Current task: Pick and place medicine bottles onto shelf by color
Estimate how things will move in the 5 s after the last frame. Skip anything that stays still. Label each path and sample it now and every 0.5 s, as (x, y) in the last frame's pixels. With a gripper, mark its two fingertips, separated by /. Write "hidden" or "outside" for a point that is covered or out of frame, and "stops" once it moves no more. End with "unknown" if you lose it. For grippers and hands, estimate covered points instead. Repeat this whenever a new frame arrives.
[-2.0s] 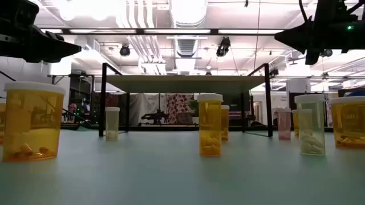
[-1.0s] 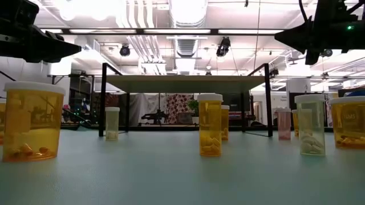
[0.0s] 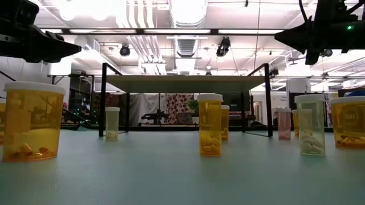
robot's left gripper: (79, 53)/(79, 53) (79, 53)/(79, 53) (82, 53)/(82, 53) (81, 25)/(81, 25) outside outside outside outside stops
robot's right gripper: (272, 45)/(272, 45) (272, 45)/(272, 45) (271, 35)/(271, 35) (270, 23)/(270, 23) (270, 23)/(270, 23) (257, 7)/(257, 7) outside outside outside (194, 11)/(194, 26) (198, 51)/(197, 64)

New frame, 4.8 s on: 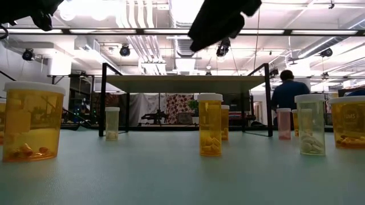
slim amber pill bottle: (210, 125) (210, 125) (210, 125) (210, 125) (178, 60) (179, 42) (197, 48) (217, 61) (228, 71) (229, 75) (228, 75)
robot's right gripper: (191, 40)/(192, 52) (203, 56)/(201, 69) (206, 103)/(204, 104) (208, 103)/(207, 105) (185, 45)/(186, 54) (168, 21)/(173, 26) (207, 56)/(212, 57) (218, 63)/(223, 64) (226, 66)/(230, 67) (226, 70)/(231, 71) (224, 70)/(232, 71)

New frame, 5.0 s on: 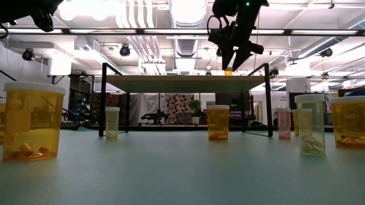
robot's left gripper: outside outside outside outside outside outside outside outside (136, 59)/(136, 58) (114, 87)/(114, 90) (111, 101)/(112, 109)
robot's right gripper: (224, 70)/(232, 71) (225, 49)/(234, 52) (226, 5)/(231, 14) outside/(244, 5) outside/(221, 8) (257, 1)/(244, 9) outside/(278, 3) outside/(283, 6) stops

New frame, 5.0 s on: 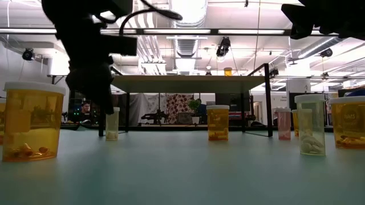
pale yellow translucent pill bottle: (112, 124) (112, 124) (113, 122) (119, 116) (159, 79) (182, 51) (167, 51) (149, 58) (134, 64) (134, 68) (134, 70)
robot's left gripper: (110, 102)/(111, 110) (112, 110)/(114, 117) (112, 112)/(113, 117) (114, 112)/(115, 114) (160, 70)/(162, 68) (188, 28)/(191, 24) (146, 51)/(149, 50) (127, 59)/(130, 58) (130, 62)/(134, 61) (129, 66)/(132, 65) (129, 69)/(133, 69)

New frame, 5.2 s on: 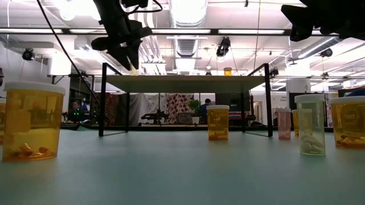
wide amber pill bottle: (1, 121) (1, 121) (1, 121) (1, 121) (1, 121) (1, 121) (1, 121) (1, 104) (59, 18) (144, 1) (175, 29)
robot's left gripper: (128, 69)/(134, 68) (126, 60)/(134, 56) (125, 33)/(133, 20) (31, 28)/(41, 13) outside/(14, 64) outside/(8, 98) outside/(5, 106) outside/(10, 91) (65, 8)/outside outside (166, 28)/(169, 23)

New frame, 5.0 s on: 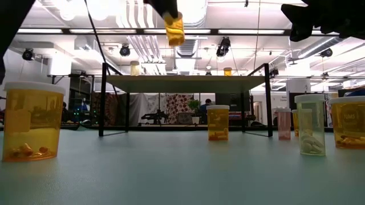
wide amber pill bottle: (175, 29) (164, 58) (162, 70) stops
robot's left gripper: (166, 28)/(169, 23) (155, 55)/(159, 54) (154, 67)/(158, 67) (155, 70)/(159, 70) (156, 70)/(160, 69) (155, 69)/(161, 67) (158, 45)/(164, 39) outside outside outside outside
robot's right gripper: outside/(282, 8) outside/(282, 9) outside/(281, 9) outside/(281, 9) outside/(281, 10) outside/(281, 10) outside/(281, 8) outside/(271, 9) outside outside (242, 55)/(241, 65)

